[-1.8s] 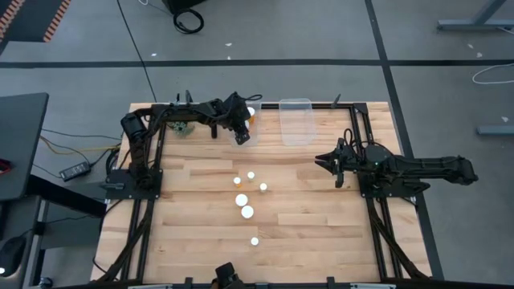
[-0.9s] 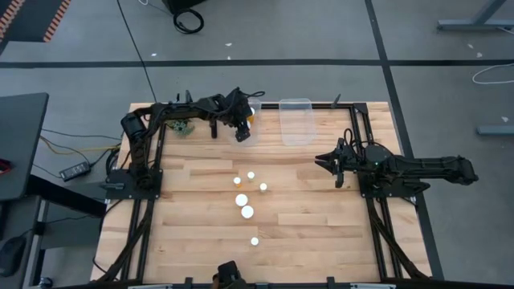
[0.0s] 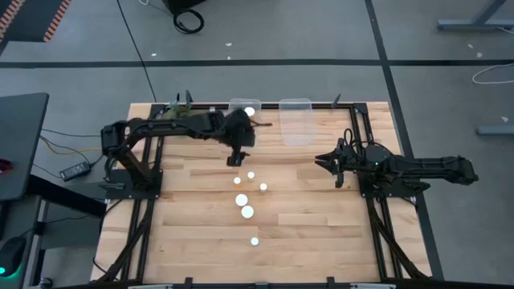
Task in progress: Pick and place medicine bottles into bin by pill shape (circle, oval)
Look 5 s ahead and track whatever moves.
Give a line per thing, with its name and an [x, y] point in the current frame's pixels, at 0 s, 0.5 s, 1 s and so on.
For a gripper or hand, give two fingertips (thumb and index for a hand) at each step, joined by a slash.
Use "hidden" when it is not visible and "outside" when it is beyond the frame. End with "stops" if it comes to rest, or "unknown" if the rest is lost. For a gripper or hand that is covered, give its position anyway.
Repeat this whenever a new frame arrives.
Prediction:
robot's left gripper: [252, 141]/[250, 155] [245, 172]/[239, 185] [241, 186]/[234, 200] [241, 190]/[234, 203] [243, 193]/[235, 206] [246, 194]/[239, 207] [246, 196]/[238, 208] [244, 197]/[239, 207] [241, 195]/[235, 204] [241, 174]/[237, 184] [241, 151]/[238, 162]

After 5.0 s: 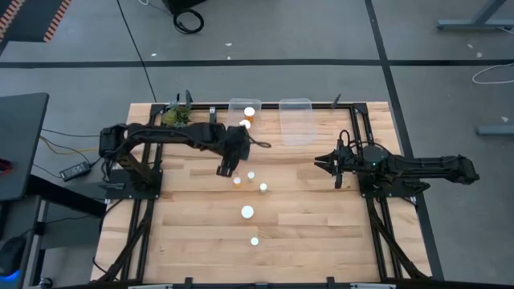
human hand: outside outside outside outside [214, 283]/[208, 270] [215, 279]/[209, 266] [215, 275]/[209, 262] stops
robot's left gripper: [241, 151]/[238, 162] [240, 131]/[239, 141] [238, 118]/[237, 128] [239, 118]/[239, 128] [237, 107]/[238, 117] [237, 105]/[238, 115] [236, 105]/[238, 115] [238, 108]/[239, 117] [238, 110]/[239, 120] [240, 106]/[242, 116] [239, 105]/[240, 114]

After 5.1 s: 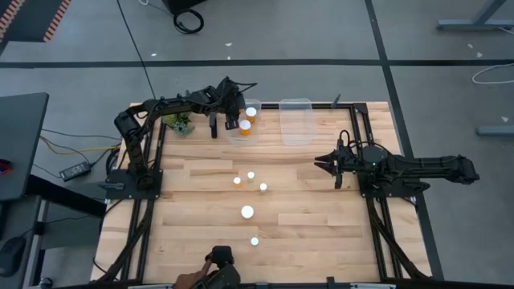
clear plastic bin: [244, 122] [244, 122] [244, 122] [243, 122] [242, 123] [239, 125] [237, 127] stops
human hand: [216, 272]/[210, 259] [216, 275]/[210, 263] [216, 275]/[210, 262] [217, 275]/[210, 262] [218, 277]/[212, 263] [217, 279]/[210, 267] [214, 281]/[207, 269] [214, 281]/[208, 268] [215, 282]/[209, 269] [213, 283]/[206, 271] [209, 285]/[203, 274]
robot's left gripper: [238, 104]/[240, 113] [237, 107]/[239, 116] [238, 106]/[240, 115] [237, 110]/[239, 119] [237, 112]/[237, 121] [236, 117]/[236, 126] [233, 122]/[232, 131] stops

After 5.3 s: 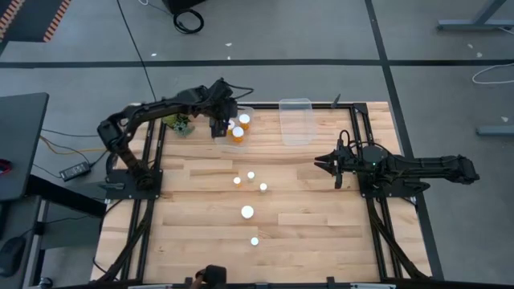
robot's left gripper: [231, 112]/[230, 125] [242, 136]/[239, 147] [246, 154]/[242, 166] [247, 163]/[243, 176] [243, 174]/[239, 185] [240, 189]/[236, 202] [244, 201]/[237, 216] [249, 204]/[242, 219] [253, 207]/[247, 222] [253, 208]/[248, 220] [252, 202]/[248, 213]

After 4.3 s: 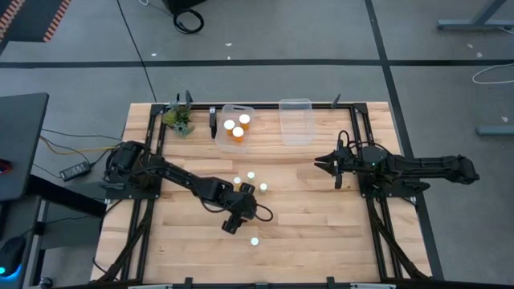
large orange pill bottle with white cap: hidden hidden hidden [244, 178] [242, 150] [233, 129] [231, 128] [230, 126] hidden hidden hidden
robot's left gripper: [253, 208]/[247, 221] [254, 207]/[250, 218] [253, 196]/[249, 207] [252, 174]/[249, 186] [248, 146]/[247, 157] [234, 125]/[235, 136] [227, 123]/[230, 133] [229, 121]/[232, 130] [228, 128]/[230, 137] [227, 131]/[230, 139] [229, 134]/[232, 143]

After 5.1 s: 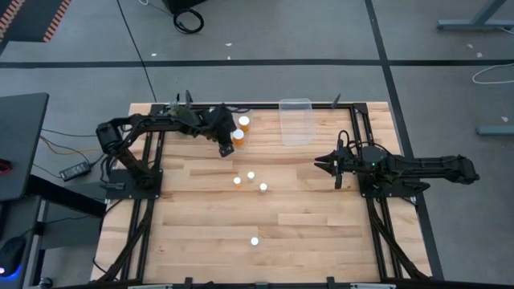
robot's left gripper: [229, 135]/[232, 143] [229, 134]/[233, 143] [228, 133]/[233, 144] [229, 130]/[234, 141] [236, 126]/[239, 137] [243, 146]/[244, 157] [240, 161]/[240, 172] [231, 170]/[231, 180] [235, 175]/[235, 189] [238, 175]/[239, 189] [238, 177]/[239, 187]

